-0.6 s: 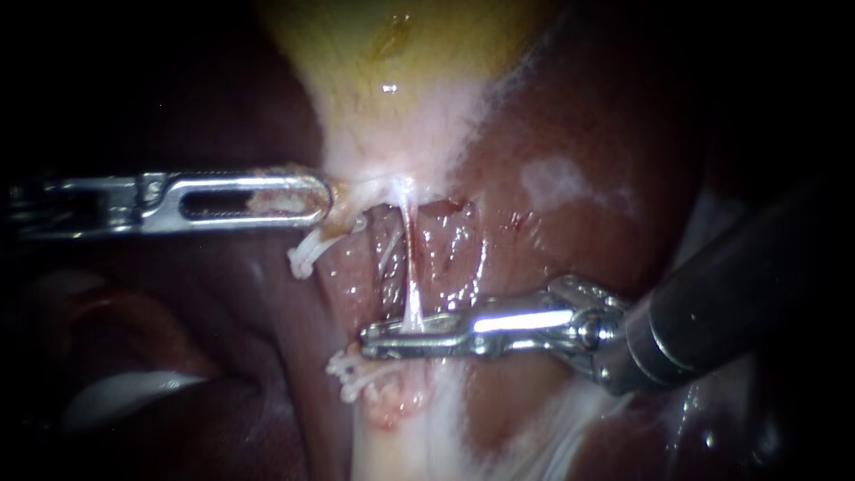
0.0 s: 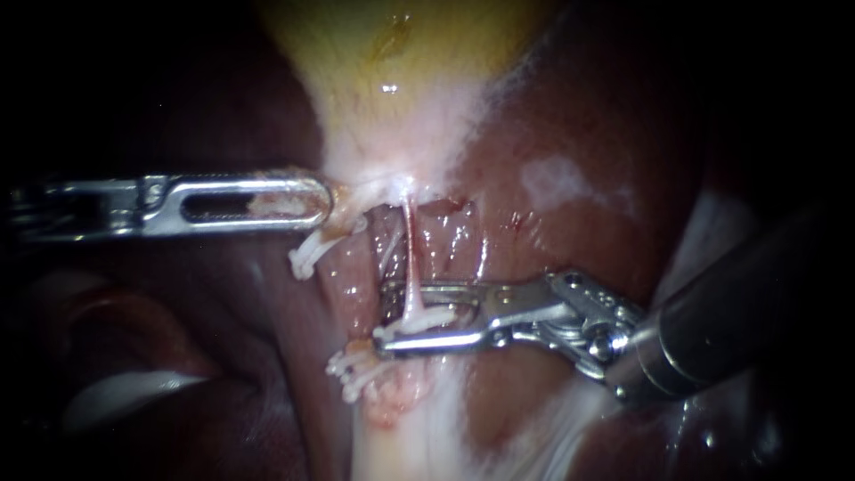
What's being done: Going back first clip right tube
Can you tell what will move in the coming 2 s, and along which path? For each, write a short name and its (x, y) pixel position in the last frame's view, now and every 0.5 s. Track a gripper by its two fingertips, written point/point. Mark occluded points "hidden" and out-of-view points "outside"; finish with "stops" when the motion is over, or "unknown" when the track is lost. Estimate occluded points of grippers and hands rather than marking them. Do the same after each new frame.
left gripper: (331, 203)/(329, 195) (331, 204)/(329, 196) (338, 207)/(335, 198) (346, 209)/(342, 200) (351, 211)/(347, 202)
right gripper: (385, 287)/(377, 345) (434, 281)/(417, 346) (463, 265)/(452, 336) (492, 249)/(487, 325) (516, 237)/(516, 317)

